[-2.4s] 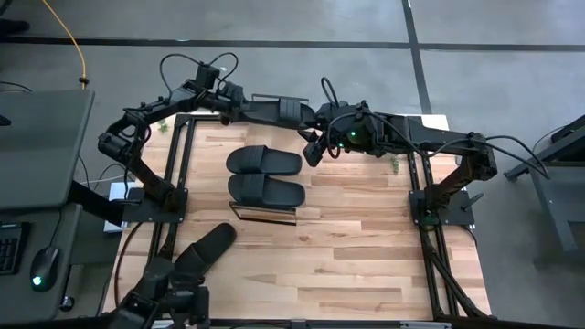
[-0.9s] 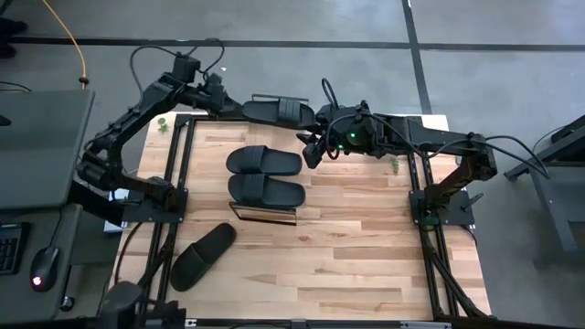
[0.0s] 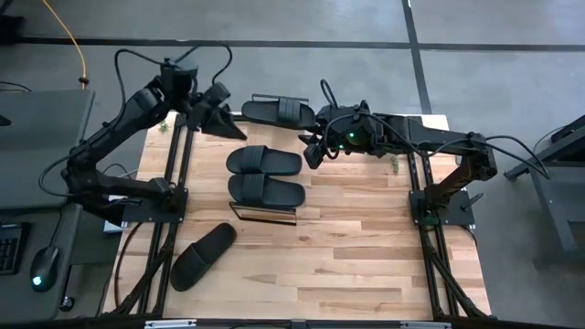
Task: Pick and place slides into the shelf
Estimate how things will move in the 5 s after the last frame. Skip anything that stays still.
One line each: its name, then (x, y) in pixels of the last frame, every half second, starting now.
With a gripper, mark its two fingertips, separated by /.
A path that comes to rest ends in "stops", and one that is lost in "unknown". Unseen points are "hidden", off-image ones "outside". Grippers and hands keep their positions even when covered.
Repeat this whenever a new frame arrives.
robot's left gripper: (246, 139)/(238, 138) (236, 177)/(228, 176) (214, 197)/(214, 205) (204, 212)/(203, 223) (195, 227)/(194, 240) (198, 233)/(193, 249) (198, 235)/(192, 250) (195, 241)/(189, 255) (190, 251)/(183, 264) (197, 255)/(191, 269) (196, 263)/(190, 276)
robot's right gripper: (299, 137)/(305, 130) (299, 138)/(305, 131) (298, 139)/(304, 132) (300, 149)/(304, 141) (302, 162)/(304, 153) stops

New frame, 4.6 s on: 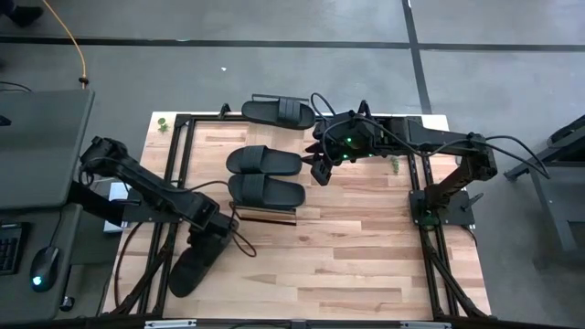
black slide sandal: (199, 260) (198, 264) (197, 267) (197, 270) (200, 271) (207, 270) (210, 263) (229, 222) (242, 164) (247, 145) (252, 144)
robot's left gripper: (199, 256)/(193, 270) (193, 264)/(187, 277) (191, 270)/(189, 274) (190, 272)/(190, 272) (194, 275)/(194, 276) (204, 275)/(204, 276) (209, 266)/(209, 266) (228, 224)/(228, 225) (234, 162)/(234, 162) (245, 144)/(245, 145) (250, 142)/(250, 143)
robot's right gripper: (302, 160)/(306, 152) (302, 160)/(306, 152) (302, 158)/(307, 151) (302, 158)/(307, 150) (302, 158)/(307, 150) (303, 156)/(307, 148) (303, 148)/(308, 142) (287, 144)/(291, 139) (283, 153)/(286, 147) (281, 151)/(287, 144) (284, 153)/(291, 146)

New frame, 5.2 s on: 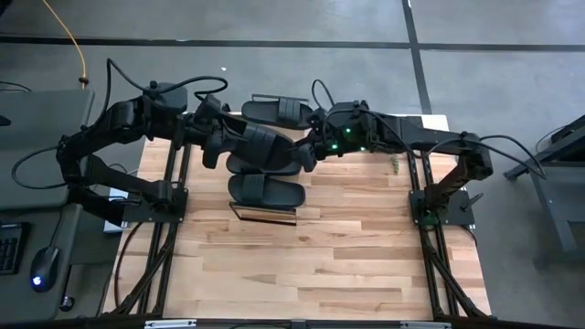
black slide sandal: (254, 143) (255, 135) (256, 128) (261, 115) (268, 107) (268, 119) (272, 122) (276, 124) (270, 136) (268, 141) (269, 142)
robot's left gripper: (250, 143)/(250, 143) (252, 140)/(252, 140) (251, 139)/(252, 144) (225, 99)/(230, 114) (221, 97)/(225, 111) (220, 97)/(225, 112) stops
robot's right gripper: (281, 154)/(288, 148) (274, 151)/(276, 149) (276, 143)/(277, 142) (286, 124)/(286, 124) (294, 114)/(295, 115) (289, 132)/(289, 132) (294, 130)/(294, 130) (298, 133)/(299, 133) (290, 146)/(291, 146) stops

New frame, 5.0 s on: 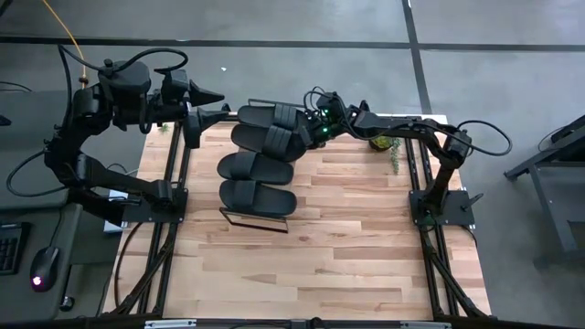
robot's right gripper: (286, 149)/(292, 150) (291, 150)/(296, 153) (300, 139)/(305, 143) (305, 127)/(309, 131) (293, 128)/(295, 125) (298, 130)/(303, 121) (296, 116)/(302, 104) (283, 129)/(289, 116) (283, 139)/(289, 127) (277, 112)/(284, 101) (266, 105)/(270, 95)

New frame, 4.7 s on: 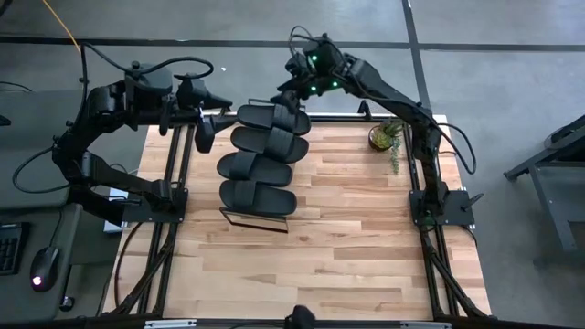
robot's left gripper: (232, 105)/(238, 121) (226, 108)/(230, 124) (221, 123)/(222, 139) (218, 131)/(217, 147) (214, 133)/(213, 148) (216, 142)/(215, 156) (211, 142)/(208, 155) (220, 153)/(218, 159) (221, 155)/(221, 163) (220, 152)/(219, 162) (219, 160)/(216, 171)
robot's right gripper: (271, 102)/(278, 92) (263, 116)/(266, 103) (275, 132)/(275, 116) (318, 125)/(317, 105) (373, 118)/(373, 96) (386, 134)/(387, 115) (407, 153)/(400, 137) (397, 153)/(391, 143) (376, 157)/(375, 150) (398, 159)/(396, 144) (406, 170)/(401, 154)

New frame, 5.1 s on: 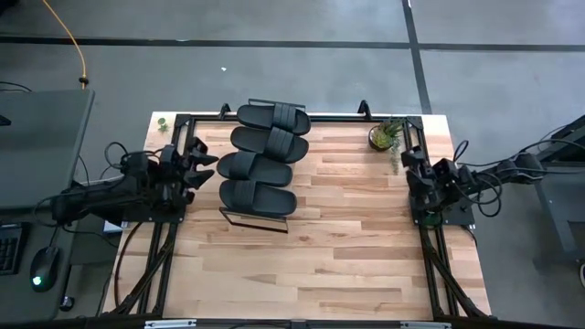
robot's left gripper: (220, 160)/(217, 171) (228, 168)/(225, 177) (233, 164)/(234, 173) (234, 166)/(235, 176) stops
robot's right gripper: (405, 171)/(400, 154) (395, 172)/(392, 156) (378, 172)/(378, 157) (368, 175)/(372, 160) (365, 203)/(362, 186) (361, 211)/(358, 194) stops

